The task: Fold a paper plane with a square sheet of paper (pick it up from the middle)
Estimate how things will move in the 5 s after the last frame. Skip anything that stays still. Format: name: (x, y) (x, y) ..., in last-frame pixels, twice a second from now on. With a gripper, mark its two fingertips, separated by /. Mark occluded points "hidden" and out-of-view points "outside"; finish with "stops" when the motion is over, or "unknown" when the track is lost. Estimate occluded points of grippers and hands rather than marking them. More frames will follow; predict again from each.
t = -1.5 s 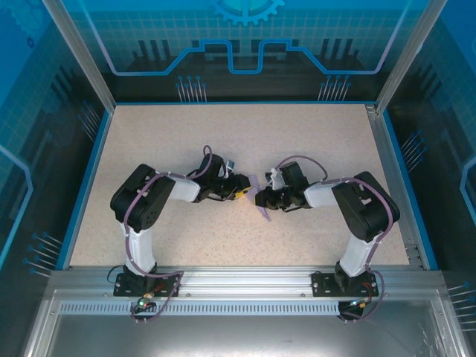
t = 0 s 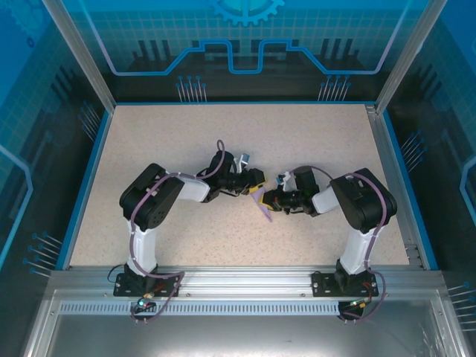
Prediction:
robot's left gripper: (262, 185)/(267, 181) (259, 190)/(264, 186) (259, 191)/(264, 187) (259, 194)/(263, 190) stops
robot's right gripper: (260, 202)/(260, 202) (260, 202)/(260, 202) (260, 202)/(260, 202) (260, 201)/(260, 202) (264, 204)/(266, 206) (263, 210)/(265, 211) (264, 213)/(265, 214) (266, 216)/(267, 217) (267, 218)/(268, 219) (270, 220)/(270, 220) (272, 215)/(275, 216)

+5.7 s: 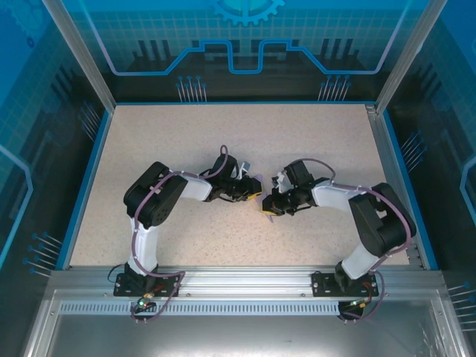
robot's left gripper: (259, 194)/(263, 192) (259, 194)/(262, 192) (259, 194)/(262, 192) (259, 194)/(262, 192) (259, 194)/(262, 191) (255, 190)/(259, 188) (240, 177)/(244, 173) (252, 178)/(256, 175) (254, 190)/(257, 188) (243, 179)/(247, 177) (239, 169)/(243, 167)
robot's right gripper: (261, 210)/(262, 210) (263, 215)/(264, 215) (268, 221)/(269, 221) (267, 211)/(267, 211) stops

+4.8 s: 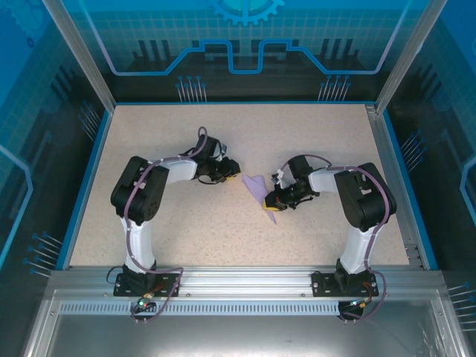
robot's left gripper: (235, 175)/(239, 173) (263, 186)/(265, 184) (260, 193)/(263, 192) (260, 194)/(262, 193) (257, 193)/(262, 190) (249, 191)/(266, 186) (244, 197)/(257, 193) (239, 202)/(247, 199) stops
robot's right gripper: (264, 208)/(264, 208) (264, 208)/(264, 208) (264, 214)/(264, 214) (266, 222)/(266, 222) (279, 218)/(284, 220) (280, 201)/(288, 204) (269, 199)/(276, 202) (262, 199)/(269, 201) (256, 202)/(263, 204) (255, 205)/(264, 205) (252, 207)/(263, 205)

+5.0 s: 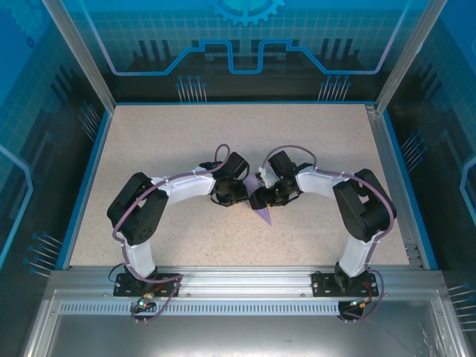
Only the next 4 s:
purple paper plane: (256, 197) (257, 196) (262, 188) (267, 179) stops
robot's left gripper: (237, 202)/(243, 200) (238, 200)/(244, 198) (229, 191)/(236, 188) (212, 195)/(219, 192) (212, 195)/(218, 192) (211, 195)/(218, 192) (193, 186)/(203, 181) (147, 175)/(172, 166) (148, 167)/(173, 161)
robot's right gripper: (252, 207)/(263, 205) (258, 206)/(263, 205) (270, 194)/(270, 194) (266, 188)/(267, 188) (265, 190)/(269, 190) (262, 186)/(273, 186) (292, 155)/(313, 156) (327, 173)/(350, 174) (312, 169)/(334, 167)

